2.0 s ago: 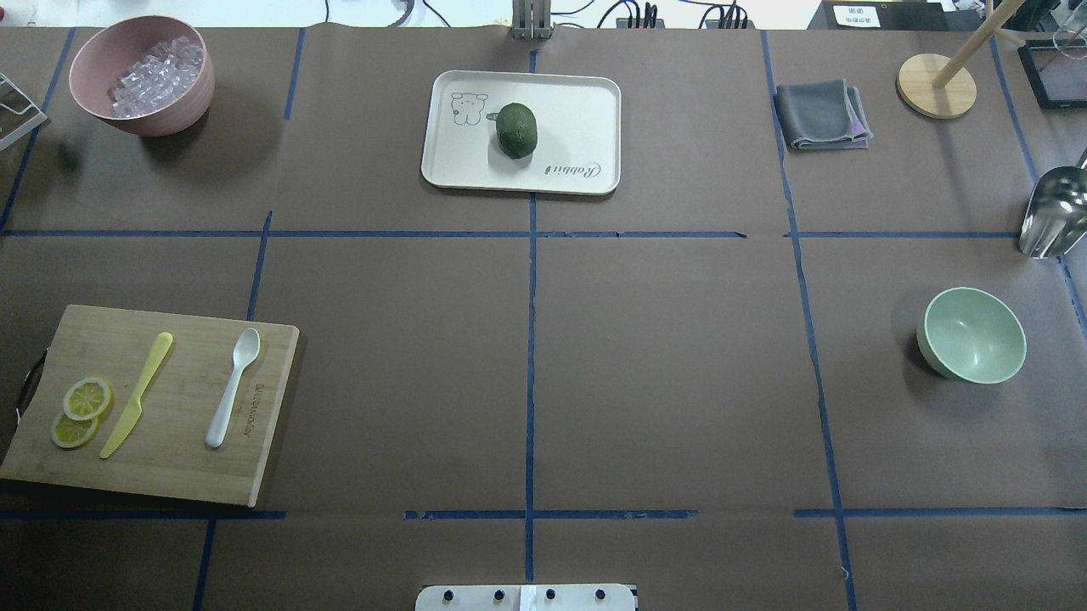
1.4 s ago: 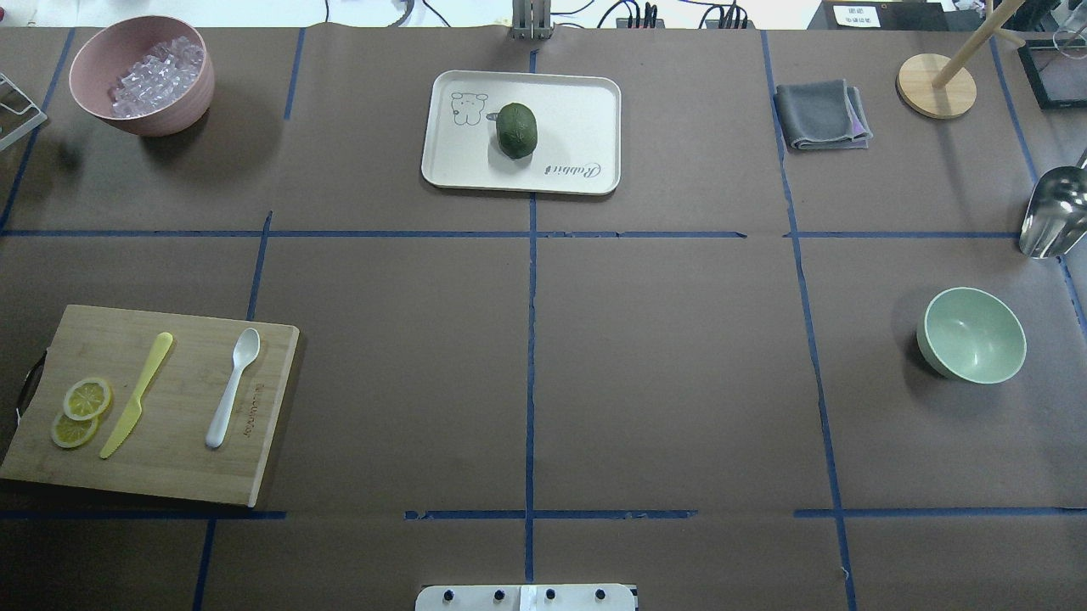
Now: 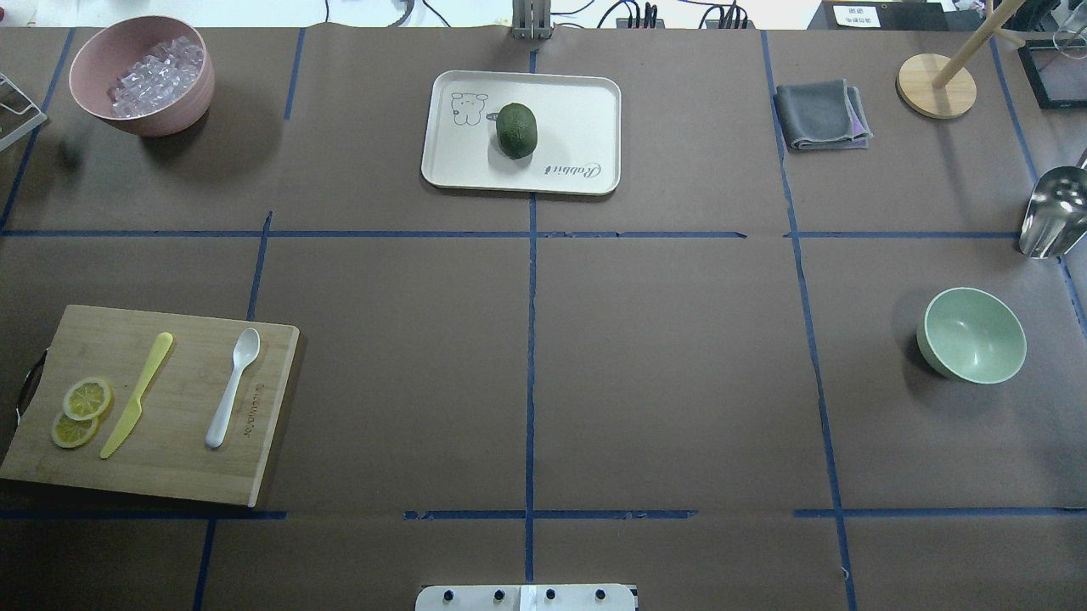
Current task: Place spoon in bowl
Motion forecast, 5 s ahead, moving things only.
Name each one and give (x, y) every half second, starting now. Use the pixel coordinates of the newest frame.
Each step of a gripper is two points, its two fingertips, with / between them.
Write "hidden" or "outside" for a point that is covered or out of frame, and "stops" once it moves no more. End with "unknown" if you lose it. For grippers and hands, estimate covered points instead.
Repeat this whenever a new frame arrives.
light green bowl: (972, 334) (972, 334) (971, 334) (967, 332) (963, 329) (960, 318) (959, 270) (822, 238) (628, 278) (535, 306) (517, 314)
robot's right gripper: outside (1069, 306)/outside (1013, 317)/(1073, 325) (980, 323)/(1041, 330) (987, 328)/(1020, 332) (996, 328)/(999, 328) (997, 280)/(1000, 281) (908, 240)/(911, 241) (659, 301)/(663, 302) (573, 324)/(576, 325) (563, 329)/(566, 330)

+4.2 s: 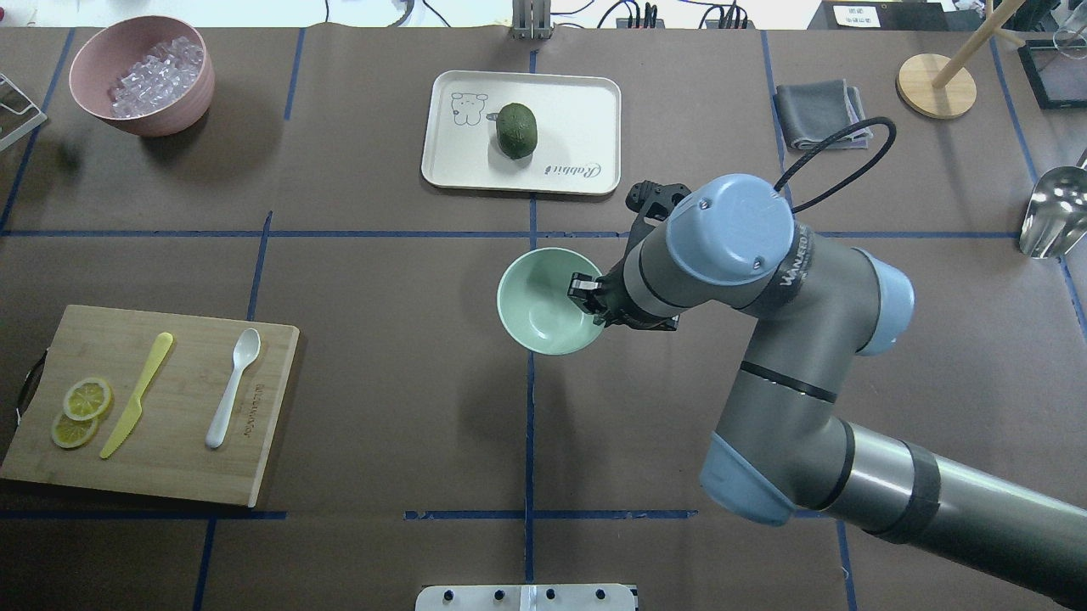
light green bowl: (552, 300) (520, 311) (518, 317) stops
robot's left gripper: outside outside outside outside outside outside outside/(3, 268) (73, 315)/(149, 313) (161, 345)/(232, 345) (200, 362)/(266, 361) (199, 370)/(264, 369)
robot's right gripper: (603, 316)/(606, 317) (565, 328)/(567, 329) (563, 329)/(566, 330) (560, 327)/(577, 333) (542, 318)/(596, 337) (552, 310)/(615, 332) (576, 292)/(642, 313) (666, 243)/(738, 250) (798, 202)/(873, 196) (864, 192)/(938, 183) (866, 191)/(941, 182)

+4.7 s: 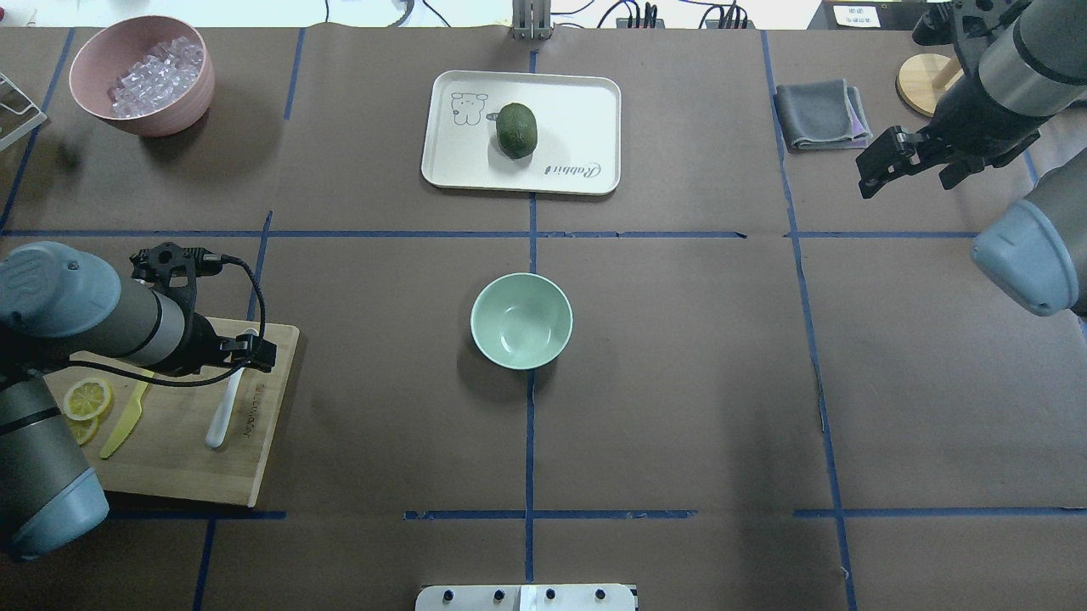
white plastic spoon: (233, 385) (233, 385) (233, 385) (233, 385) (233, 385) (234, 385) (235, 387) (244, 384) (316, 365) (479, 347) (518, 342)
robot's left gripper: (202, 365)/(267, 364) (198, 371)/(263, 370) (202, 374)/(262, 372) (209, 377)/(264, 376) (217, 380)/(261, 379) (227, 381)/(250, 381) (234, 380)/(244, 380) (223, 384)/(234, 384) (310, 357)/(321, 356) (468, 336)/(479, 333) (513, 325)/(523, 322)
robot's right gripper: (865, 192)/(940, 183) (866, 191)/(941, 182) (867, 192)/(942, 183) (868, 193)/(943, 184) (868, 193)/(943, 185) (868, 193)/(943, 184) (869, 191)/(944, 183) (869, 190)/(945, 182) (890, 185)/(965, 177) (993, 185)/(1063, 176) (1044, 196)/outside

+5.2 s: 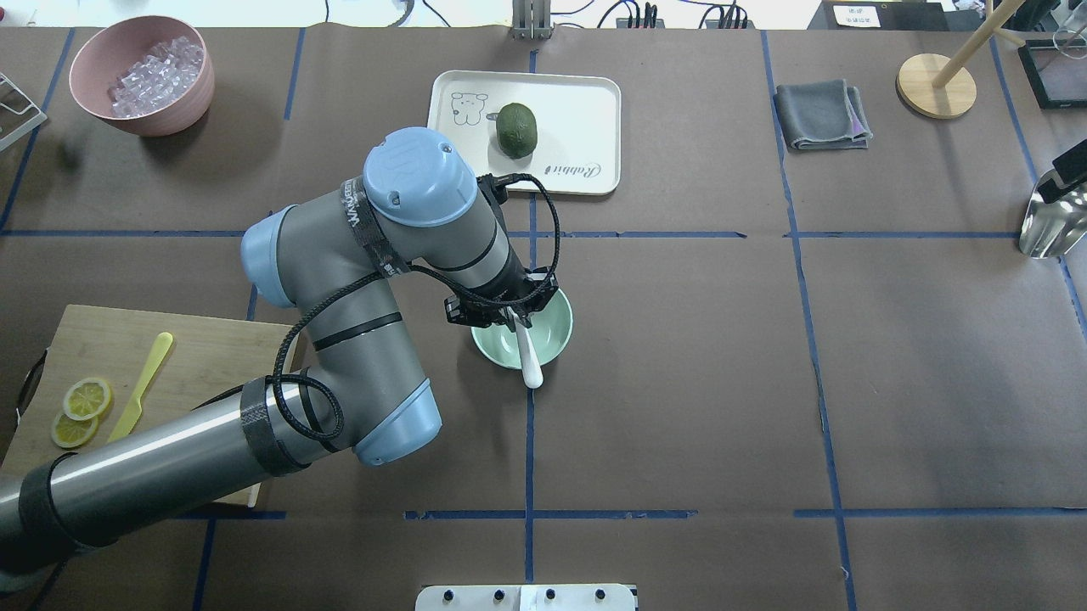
robot's left gripper: (514, 324)/(525, 321) (501, 329)/(539, 317) (458, 314)/(524, 294) (293, 277)/(367, 268) (83, 222)/(158, 226) outside outside outside stops
robot's right gripper: (1047, 196)/outside (1049, 195)/outside (1062, 202)/outside outside outside outside outside stops

